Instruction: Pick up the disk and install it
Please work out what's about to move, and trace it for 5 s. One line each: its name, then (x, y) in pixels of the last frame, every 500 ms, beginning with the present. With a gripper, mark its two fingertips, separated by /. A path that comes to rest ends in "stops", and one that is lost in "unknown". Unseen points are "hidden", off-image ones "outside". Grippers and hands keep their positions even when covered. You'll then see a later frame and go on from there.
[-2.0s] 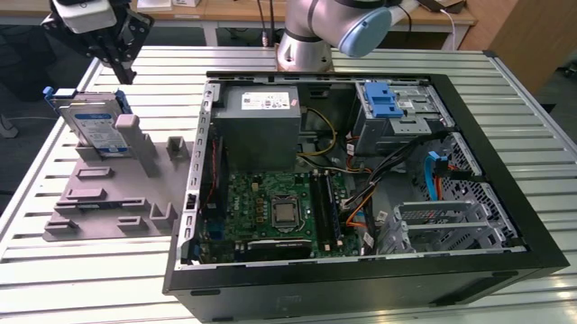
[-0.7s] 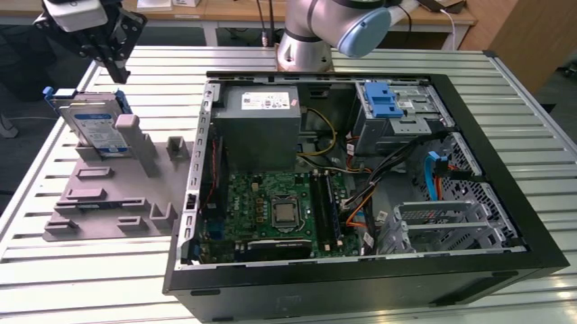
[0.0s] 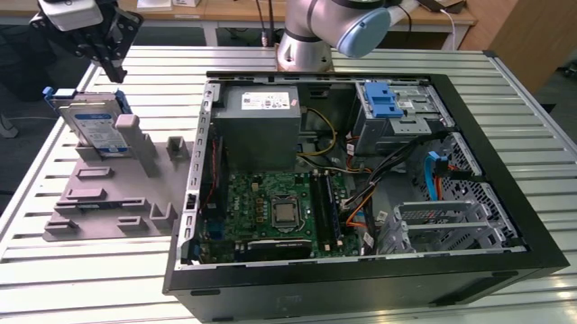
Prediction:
gripper: (123, 83)/(123, 83) (121, 82)/(121, 82) (118, 82)/(118, 82) (118, 82)/(118, 82) (116, 82)/(116, 82) (114, 82)/(114, 82) (112, 82)/(112, 82) (111, 82)/(110, 82) (109, 81)/(108, 81) stops

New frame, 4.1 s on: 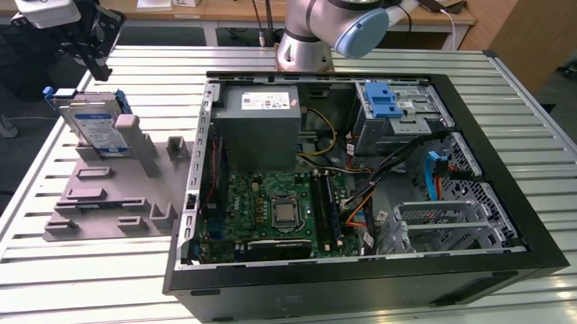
gripper: (108, 81)/(108, 81) (106, 81)/(106, 81) (104, 80)/(104, 80) (102, 80)/(102, 80) (100, 79)/(100, 79) (98, 79)/(98, 79) (97, 79)/(96, 79) (95, 78)/(94, 78) (93, 78)/(92, 78) stops

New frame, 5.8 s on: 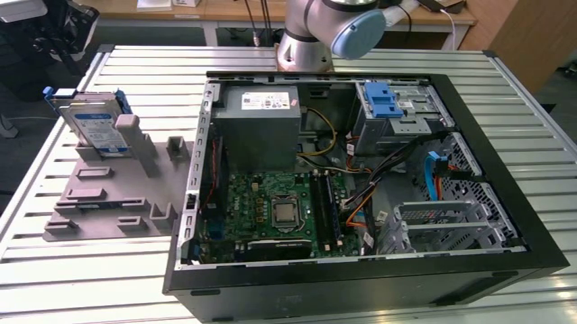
gripper: (86, 77)/(85, 77) (84, 77)/(83, 77) (76, 75)/(76, 75) (74, 75)/(73, 75) (72, 75)/(71, 75) (69, 75)/(69, 75) (67, 75)/(66, 75) (64, 74)/(64, 74) (62, 74)/(61, 74) (59, 74)/(58, 74) (57, 74)/(56, 74)

